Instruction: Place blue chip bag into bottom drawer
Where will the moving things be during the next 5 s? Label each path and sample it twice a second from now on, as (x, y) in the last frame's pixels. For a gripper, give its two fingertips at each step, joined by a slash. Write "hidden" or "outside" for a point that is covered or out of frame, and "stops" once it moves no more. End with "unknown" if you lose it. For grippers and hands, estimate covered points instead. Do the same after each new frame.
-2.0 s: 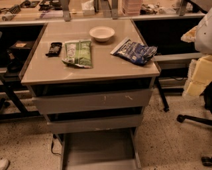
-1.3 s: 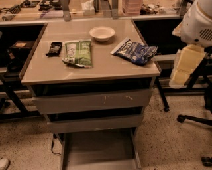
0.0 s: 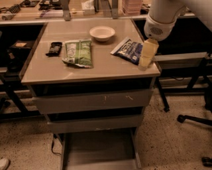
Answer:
robot gripper: (142, 69)/(148, 34) (140, 67)/(145, 35) (134, 65)/(139, 36) (127, 63)/(133, 38) (125, 64)/(131, 41) (129, 67)/(134, 46) (131, 67)/(135, 50) (131, 67)/(133, 58) (131, 67)/(133, 61) (134, 64)/(136, 59) (136, 61)/(138, 56)

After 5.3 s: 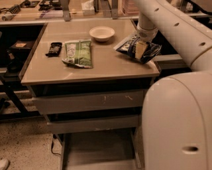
blue chip bag: (138, 48) (146, 48) (149, 49) (149, 51) (150, 54) (149, 65) (149, 69) (144, 85) (135, 112) (134, 117) (131, 132)
robot gripper: (138, 59)/(139, 54) (146, 60)/(148, 55) (149, 62)/(151, 56) (150, 64)/(151, 59) (150, 66)/(151, 61) (149, 79)/(151, 73) (150, 83)/(151, 77) (144, 98)/(146, 92) (135, 124)/(136, 118) (133, 128)/(135, 123) (129, 143)/(131, 137)

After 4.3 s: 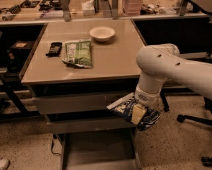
blue chip bag: (134, 112) (132, 127) (129, 138) (126, 147) (124, 156) (120, 160) (117, 163) (113, 161) (110, 158) (108, 156) (107, 155)
robot gripper: (134, 124)/(136, 118) (131, 138)/(132, 133) (126, 148)/(128, 143) (122, 156)/(124, 152) (118, 164)/(120, 160) (115, 167)/(117, 164) (113, 169)/(115, 167) (108, 167)/(110, 165) (105, 163)/(107, 161) (103, 160)/(105, 159) (101, 158)/(103, 158)

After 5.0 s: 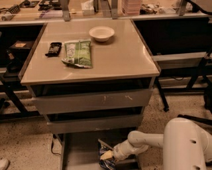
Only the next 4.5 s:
blue chip bag: (107, 155) (106, 154) (105, 153) (104, 153) (101, 152) (101, 153) (101, 153) (100, 153) (98, 154) (96, 154)
robot gripper: (101, 158)/(103, 158) (100, 156)/(102, 157) (99, 155)/(101, 156) (97, 154)/(99, 155) (95, 153)/(97, 155) (95, 154)/(97, 156) (95, 154)/(97, 156) (94, 153)/(99, 158) (92, 152)/(105, 160) (90, 151)/(108, 162)

